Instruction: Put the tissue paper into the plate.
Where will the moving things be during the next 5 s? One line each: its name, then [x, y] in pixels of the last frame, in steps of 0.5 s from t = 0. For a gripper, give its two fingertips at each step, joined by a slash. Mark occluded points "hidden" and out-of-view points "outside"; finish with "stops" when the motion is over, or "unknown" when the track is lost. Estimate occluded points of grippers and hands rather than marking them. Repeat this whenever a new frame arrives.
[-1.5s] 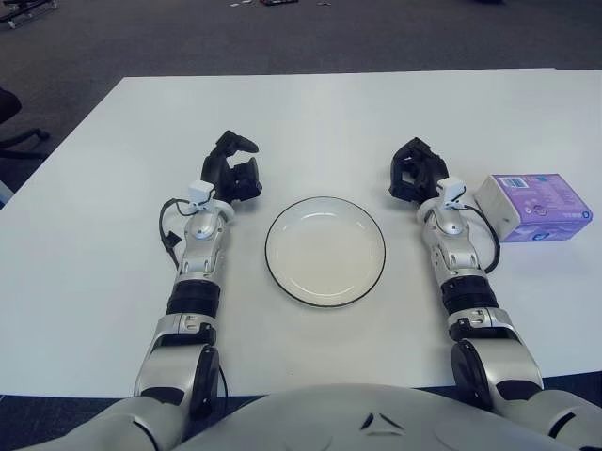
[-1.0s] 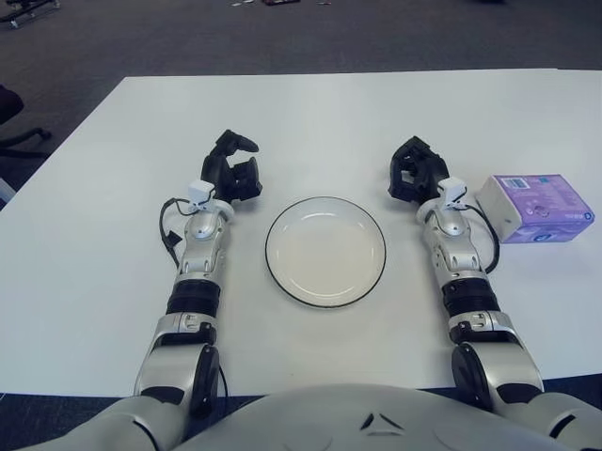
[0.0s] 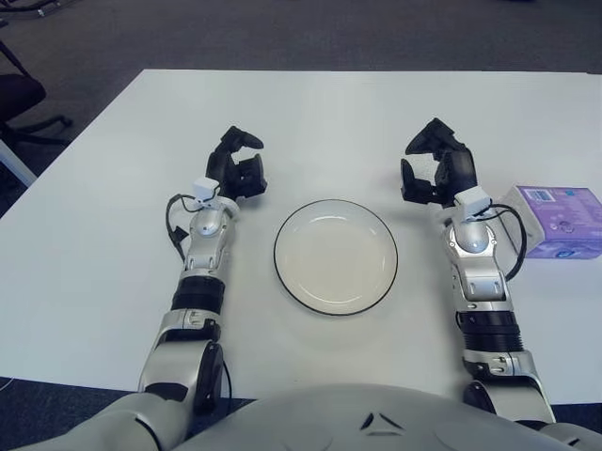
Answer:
left gripper: [258, 154]/[262, 147] [256, 154]/[261, 147] [254, 155]/[259, 147] [252, 156]/[257, 148] [251, 159]/[256, 152] [249, 162]/[254, 155] stops
right gripper: [404, 160]/[405, 152] [426, 171]/[432, 155] [448, 183]/[459, 157] [472, 195]/[486, 157] [505, 207]/[513, 149] [537, 219]/[541, 140] [543, 235]/[537, 157] [548, 251]/[532, 174] [549, 258]/[530, 182] [542, 253]/[530, 175] [537, 249]/[530, 170]

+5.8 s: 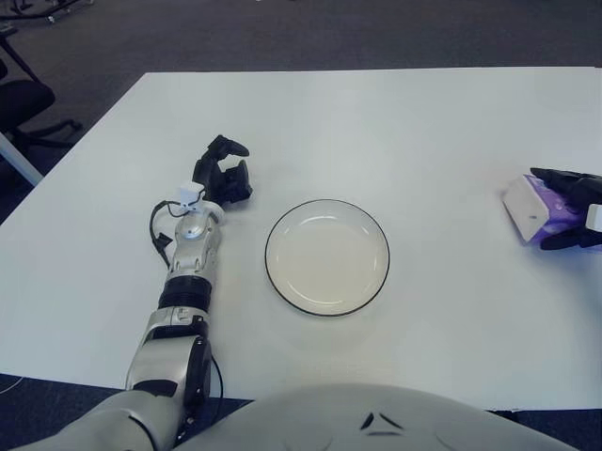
purple tissue pack: [560, 211] [567, 202] [563, 192] [528, 176] [481, 157] [449, 140] [413, 131] [378, 137] [353, 151] [337, 170] [332, 195]
left gripper: [244, 161]/[248, 154] [243, 159]/[248, 153] [240, 160]/[245, 153] [238, 161]/[244, 154] [239, 160]/[244, 154] [243, 159]/[248, 152] [247, 157]/[252, 150] [250, 156]/[254, 148] stops
right gripper: [540, 246]/[530, 169] [544, 232]/[546, 168] [534, 220]/[547, 163] [499, 203]/[516, 148] [453, 184]/[472, 128] [425, 165]/[447, 104] [397, 154]/[418, 89] [372, 163]/[383, 92] [353, 184]/[351, 104] [341, 207]/[325, 126] [342, 231]/[311, 155]

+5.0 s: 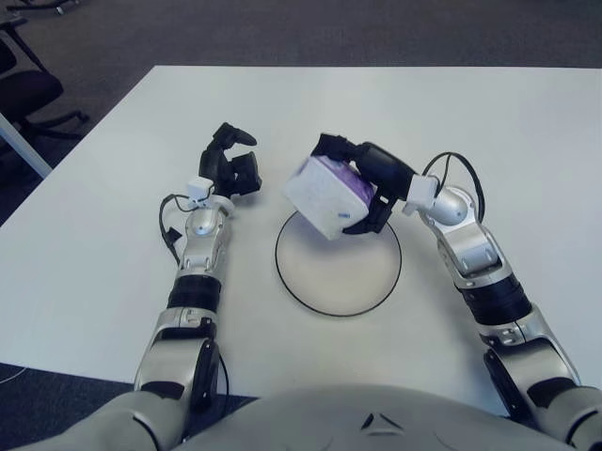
purple tissue pack: [332, 195] [333, 200] [335, 206] [331, 215] [330, 223] stops
right gripper: [342, 231]/[311, 155] [347, 238]/[306, 165] [352, 244]/[301, 176] [357, 241]/[295, 170] [368, 235]/[302, 153] [397, 221]/[330, 135] [410, 197]/[350, 102] [418, 180]/[376, 93] [426, 142]/[407, 87] [434, 115]/[430, 92] [437, 131]/[425, 135]

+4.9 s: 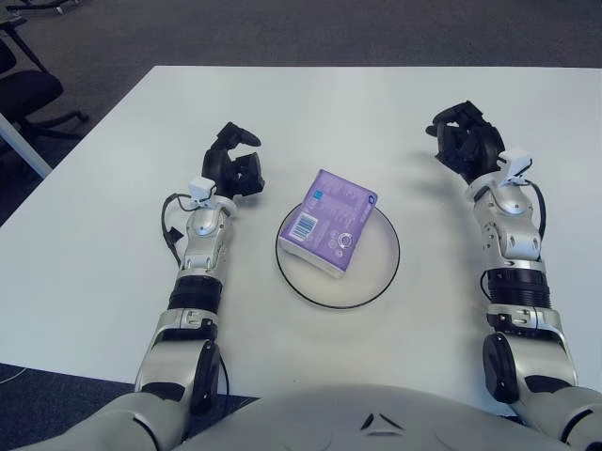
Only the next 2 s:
right gripper: [439, 125]/[426, 131] [430, 147]/[424, 145] [424, 162]/[424, 155] [429, 160]/[430, 152] [433, 157]/[435, 149]

